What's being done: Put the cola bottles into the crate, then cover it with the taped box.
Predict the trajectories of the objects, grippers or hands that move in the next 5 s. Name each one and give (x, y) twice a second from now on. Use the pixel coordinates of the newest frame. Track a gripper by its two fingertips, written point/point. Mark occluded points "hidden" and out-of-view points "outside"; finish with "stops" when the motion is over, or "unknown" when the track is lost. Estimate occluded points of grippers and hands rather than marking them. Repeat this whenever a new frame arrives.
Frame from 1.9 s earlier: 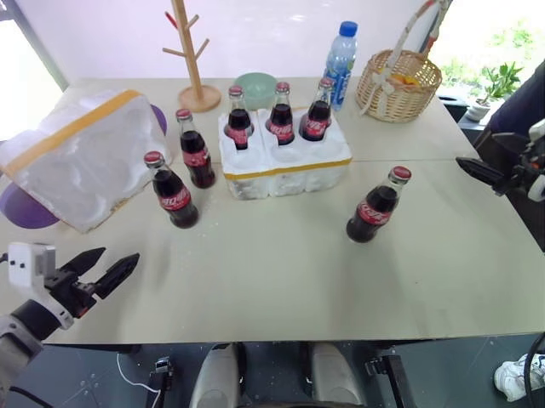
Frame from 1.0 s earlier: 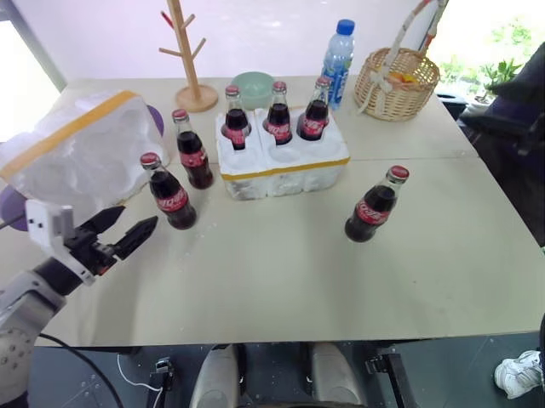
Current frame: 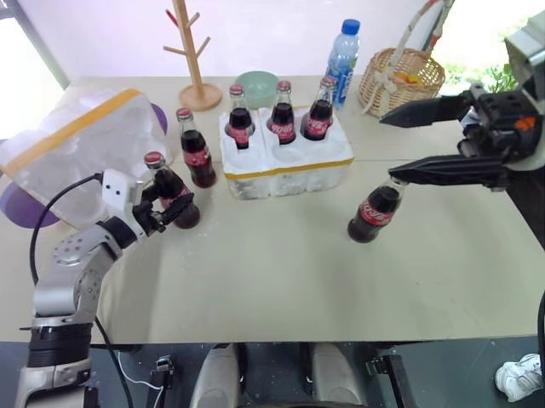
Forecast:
glass cola bottle: (173, 192) (236, 131) (286, 122) (299, 133) (298, 140) stops
glass cola bottle: (195, 151) (204, 147) (204, 147) (204, 147) (204, 147) (204, 147) (202, 147) (194, 157) (225, 119) (253, 138) (254, 145)
glass cola bottle: (376, 207) (387, 208) stops
white foam cover with yellow tape and purple handles: (83, 158) (93, 151) stops
left gripper: (167, 181)/(194, 194) (236, 124)/(258, 140) (285, 122)/(306, 136) (251, 136)/(276, 149) (180, 147)/(208, 159) (181, 146)/(209, 159) (196, 137)/(223, 149) (194, 145)/(213, 156) (227, 108)/(245, 119) (249, 131)/(274, 145) (225, 62)/(244, 78)
right gripper: (379, 121)/(387, 171) (381, 123)/(380, 170) (390, 123)/(378, 163) (393, 124)/(376, 161) (389, 128)/(372, 163) (379, 129)/(363, 163) (375, 129)/(359, 162) (375, 129)/(359, 160) (378, 128)/(359, 158) (384, 130)/(364, 158) (444, 125)/(425, 159)

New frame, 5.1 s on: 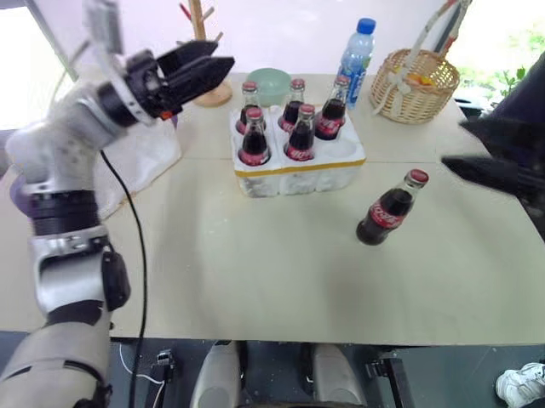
glass cola bottle: (387, 208) (387, 208) (387, 208) (389, 202) (359, 89) (335, 135) (333, 135) (332, 136) (331, 136) (334, 136) (337, 137)
white foam cover with yellow tape and purple handles: (93, 151) (93, 151) (93, 151) (93, 151) (84, 153) (84, 153) (84, 153) (84, 153) (83, 153) (160, 106) (238, 59)
left gripper: (218, 43)/(235, 59) (278, 178)/(284, 217) (286, 175)/(295, 211) (283, 169)/(295, 205) (263, 157)/(277, 190) (238, 139)/(261, 171) (171, 156)/(189, 184) (97, 179)/(111, 199) (41, 197)/(53, 212) (103, 141)/(111, 154) (164, 85)/(168, 95)
right gripper: (458, 123)/(440, 160) (440, 224)/(410, 241) (401, 205)/(376, 218) (394, 196)/(368, 201) (360, 88)/(335, 99) (340, 129)/(313, 147) (373, 116)/(349, 140) (405, 100)/(385, 129) (439, 83)/(418, 116) (440, 97)/(418, 129) (442, 112)/(418, 143)

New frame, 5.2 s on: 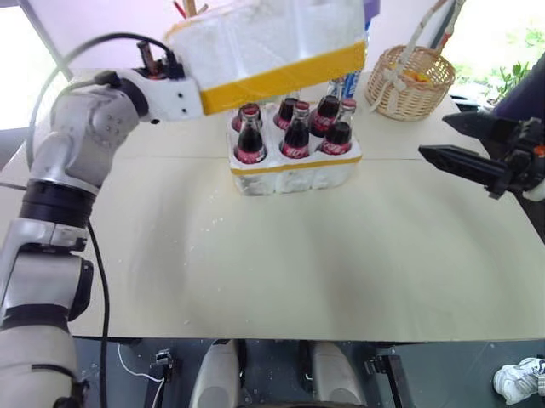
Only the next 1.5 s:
white foam cover with yellow tape and purple handles: (269, 40) (285, 64) (298, 84) (299, 104)
left gripper: (189, 62)/(192, 72) (206, 81)/(209, 90) (218, 93)/(222, 102) (222, 106)/(233, 128)
right gripper: (442, 117)/(418, 149) (444, 128)/(420, 157) (441, 135)/(417, 164) (442, 139)/(417, 166)

